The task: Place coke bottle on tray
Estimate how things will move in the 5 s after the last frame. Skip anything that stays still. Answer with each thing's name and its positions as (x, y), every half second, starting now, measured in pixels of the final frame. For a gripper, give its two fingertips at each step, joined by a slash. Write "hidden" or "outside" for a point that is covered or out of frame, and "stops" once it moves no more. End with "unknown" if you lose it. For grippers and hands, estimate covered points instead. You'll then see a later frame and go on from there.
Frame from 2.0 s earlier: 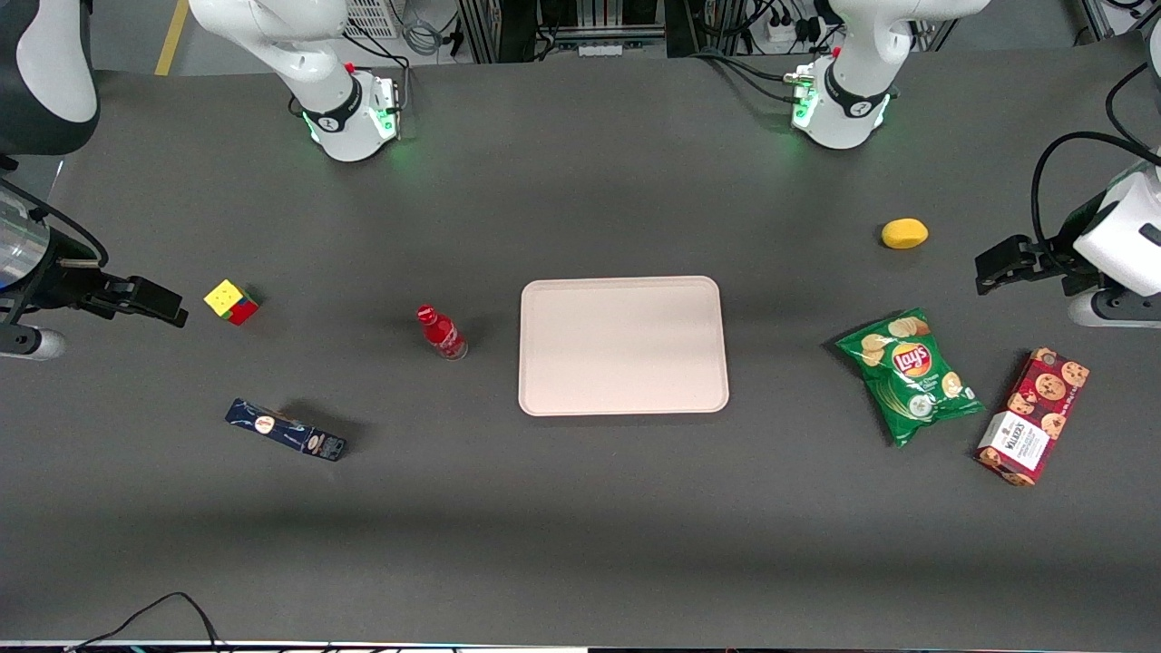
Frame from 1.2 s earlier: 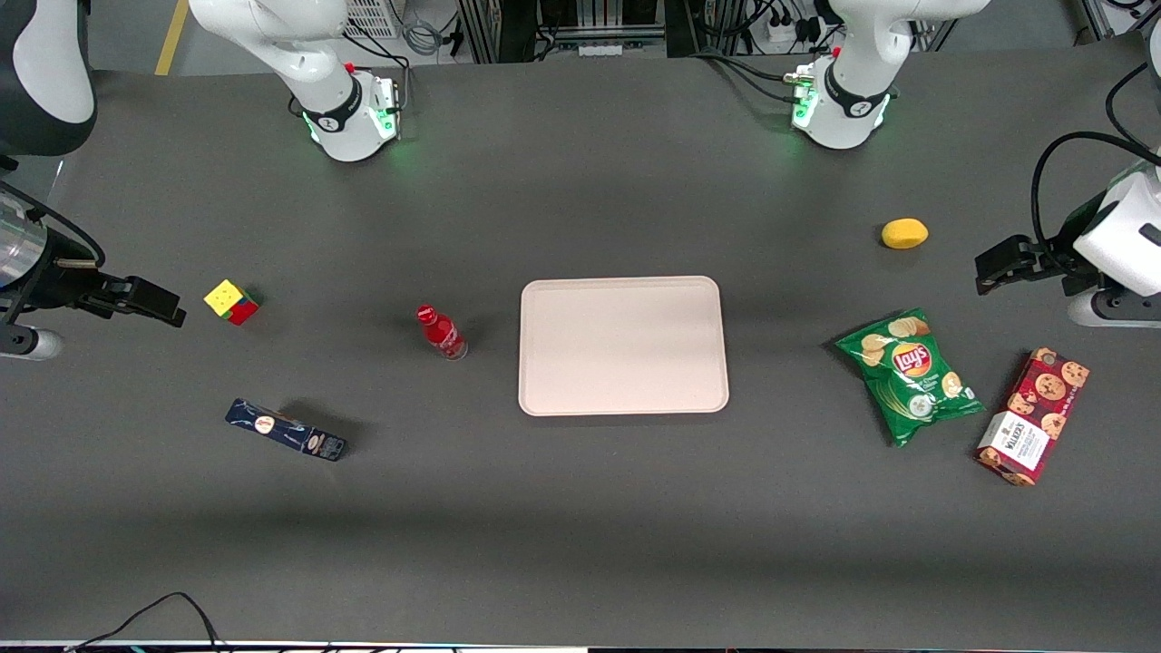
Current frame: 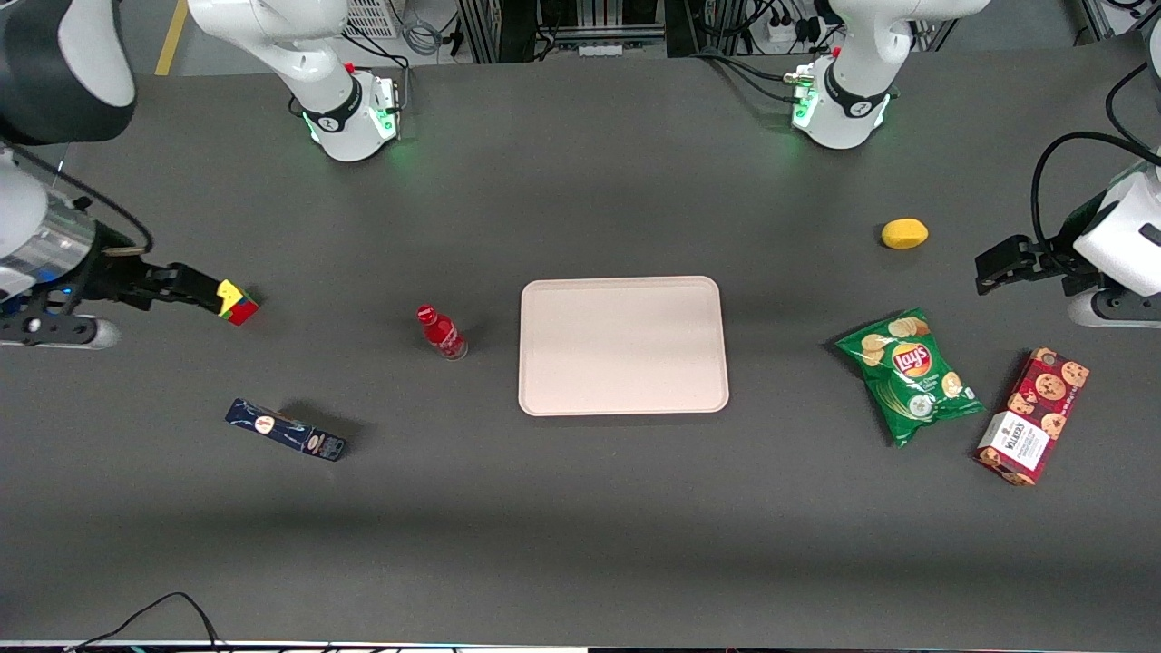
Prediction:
gripper: (151, 304)/(216, 308) (258, 287)/(327, 275) (330, 265)/(397, 247) (368, 303)/(427, 287) (389, 320)/(443, 306) (399, 326)/(451, 314) (404, 327)/(454, 316) (405, 324)/(455, 312) (411, 319)/(460, 307) (414, 319)/(458, 308) (418, 329)/(461, 318)

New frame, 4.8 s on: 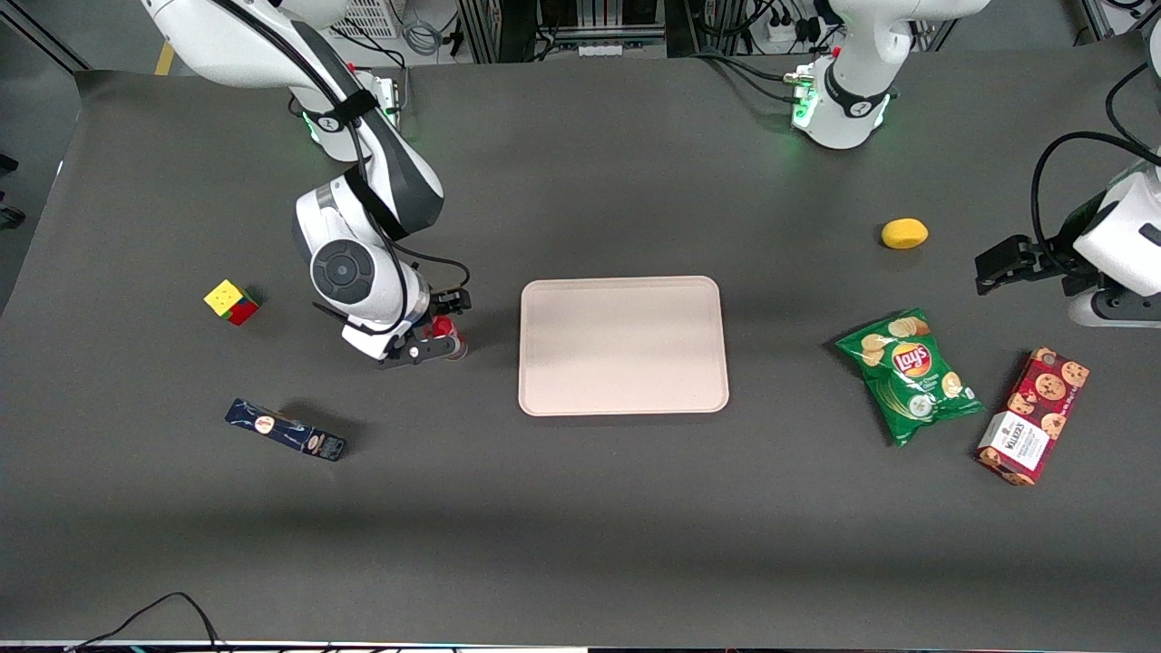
red coke bottle: (441, 332) (441, 332) (441, 332) (439, 331) (429, 328) (407, 310) (418, 283) (498, 282) (542, 320) stops
gripper: (415, 321)/(459, 310) (419, 330)/(462, 319) (418, 328)/(460, 318) (425, 326)/(450, 320) (413, 319)/(441, 312) (369, 289)/(403, 280) (369, 264)/(405, 257) (484, 246)/(518, 242) (527, 307)/(557, 304) (527, 316)/(555, 314) (529, 321)/(556, 319)

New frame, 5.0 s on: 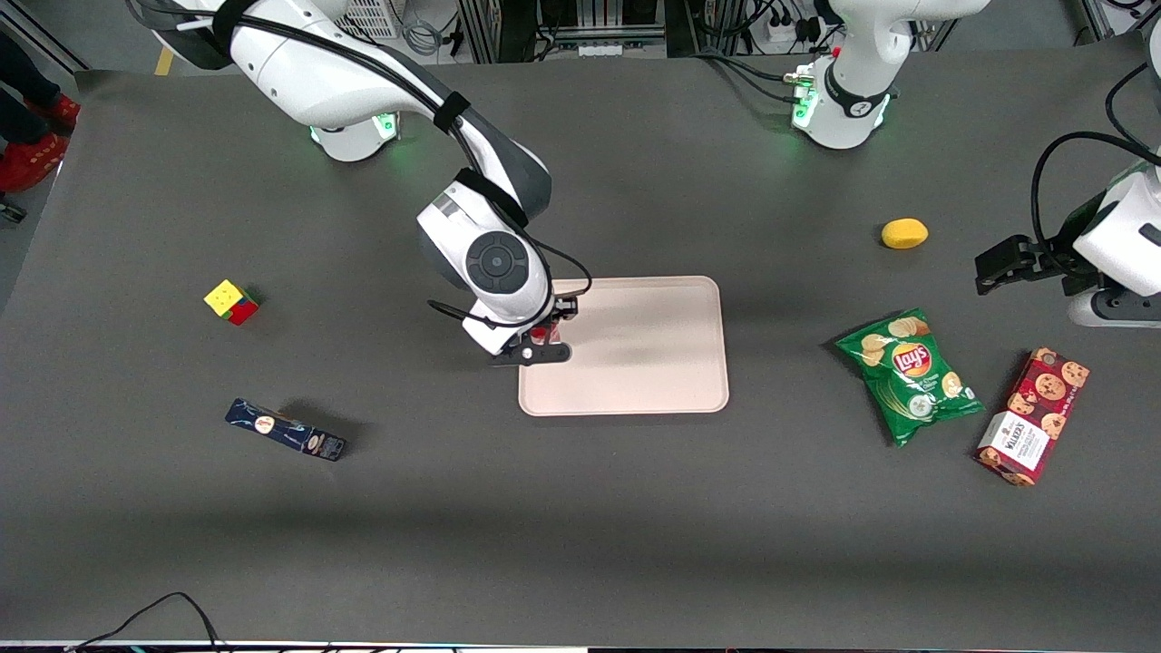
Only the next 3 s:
gripper: (529, 321)/(556, 319) (525, 321)/(560, 319) (517, 323)/(568, 320) (472, 315)/(533, 309) (324, 316)/(390, 305) (263, 335)/(328, 335) (160, 316)/(222, 327)

